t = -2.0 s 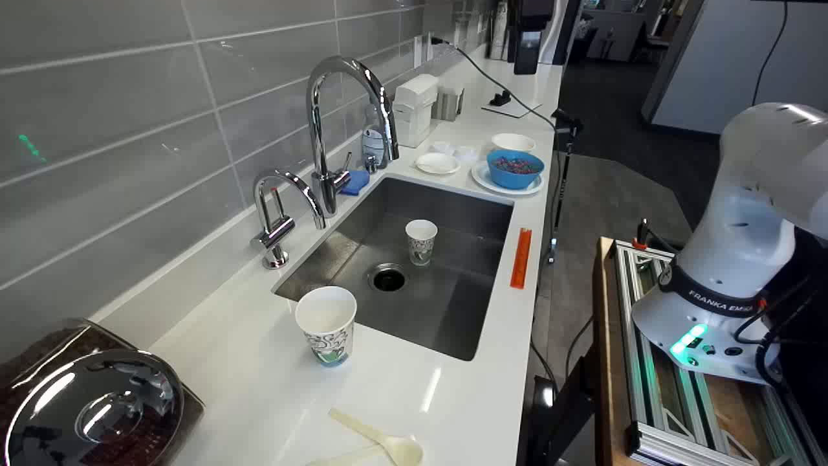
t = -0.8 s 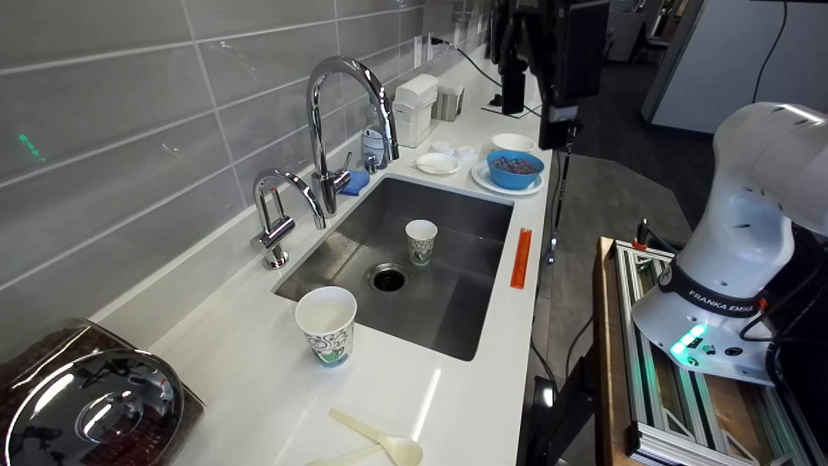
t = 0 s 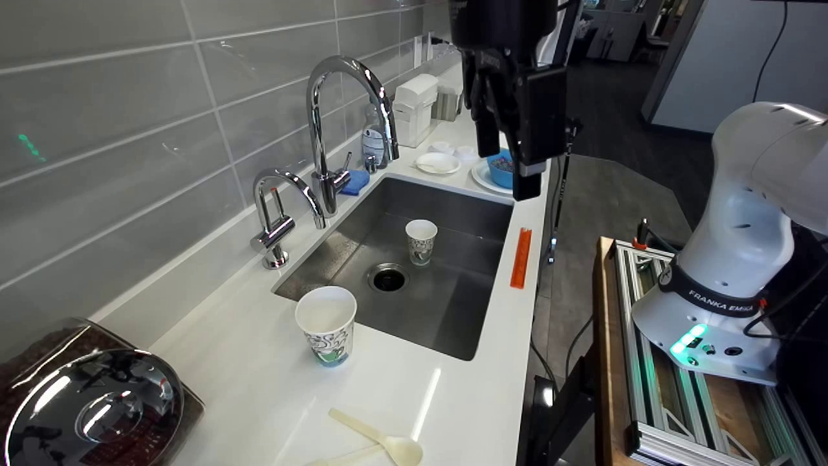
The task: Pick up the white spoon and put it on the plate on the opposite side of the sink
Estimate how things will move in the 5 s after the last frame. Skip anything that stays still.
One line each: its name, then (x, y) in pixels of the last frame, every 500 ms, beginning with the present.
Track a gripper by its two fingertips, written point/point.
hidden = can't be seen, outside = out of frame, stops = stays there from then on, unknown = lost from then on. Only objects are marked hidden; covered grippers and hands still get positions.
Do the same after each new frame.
gripper: (488, 155)/(522, 194) (428, 212)/(425, 258) (402, 245)/(387, 299) (403, 251)/(389, 307) (402, 286)/(392, 349) (386, 335)/(373, 406) (387, 354)/(372, 424) (391, 363)/(378, 432) (387, 383)/(374, 452) (389, 387)/(375, 454) (383, 395)/(365, 462)

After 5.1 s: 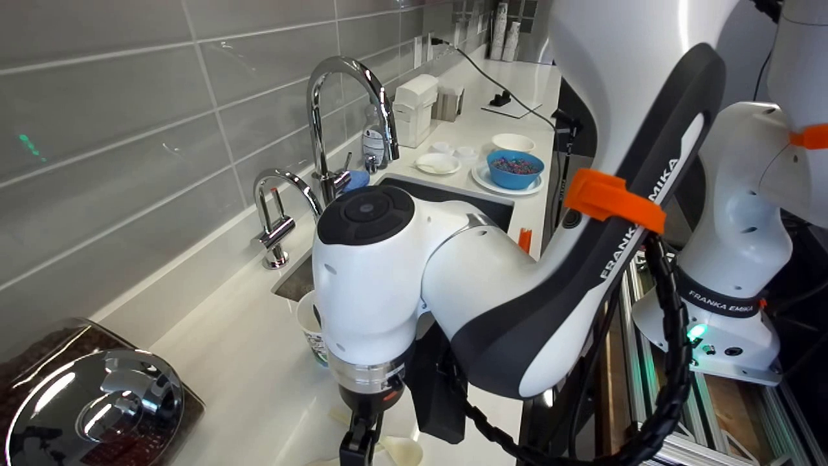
white plastic spoon: (379, 439) (379, 437) (379, 435) (376, 434) (378, 422) (398, 374) (411, 335) (420, 300) (428, 266) (450, 225) (470, 196)
cream plastic knife: (329, 463) (329, 458) (330, 448) stops
gripper: (382, 395)/(364, 462) (375, 404)/(360, 453) (365, 422)/(361, 434) (364, 423)/(361, 432) (358, 420)/(355, 430) (373, 372)/(369, 381) (412, 311)/(408, 319) (411, 315)/(407, 322) (412, 261)/(408, 266) (440, 209)/(435, 212) (466, 184)/(460, 185)

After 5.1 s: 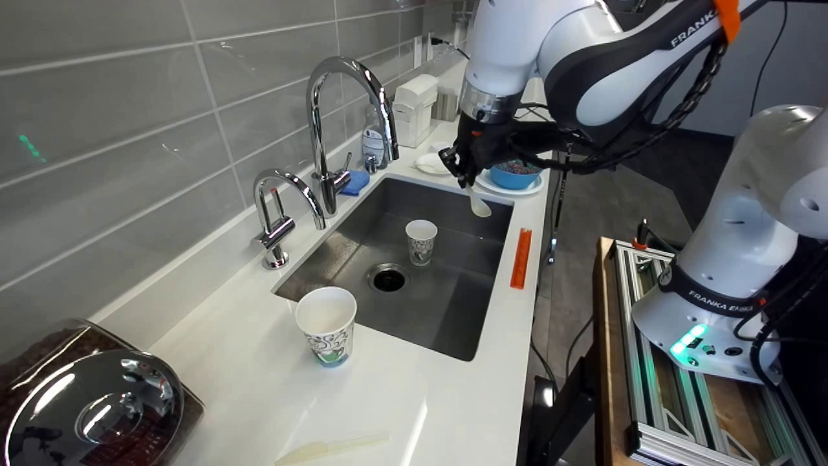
white plastic spoon: (472, 193) (472, 190) (470, 170) (460, 158) (457, 159) (456, 157) (453, 149) (450, 146) (449, 148) (447, 151) (444, 154)
gripper: (467, 182)/(462, 184) (468, 181)/(463, 182) (470, 159)/(464, 160) (457, 149)/(452, 150) (454, 154)/(450, 155) (455, 151)/(451, 152) (449, 141)/(446, 142) (445, 141)/(442, 143) (445, 142)/(443, 144) (443, 149)/(440, 151) (441, 152)/(439, 154)

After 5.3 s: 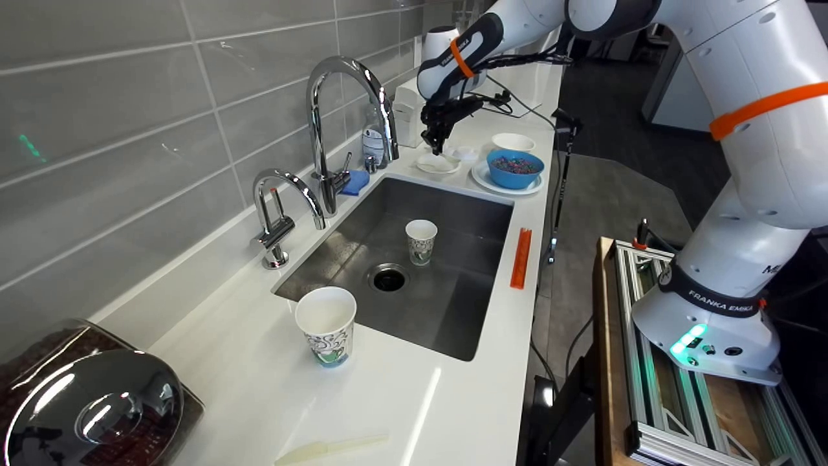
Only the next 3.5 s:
gripper: (440, 152)/(437, 153) (438, 155)/(436, 156) (437, 155)/(435, 157) (441, 153)/(431, 159) (442, 144)/(424, 155) (445, 136)/(424, 145) (455, 128)/(432, 135) (464, 132)/(440, 140)

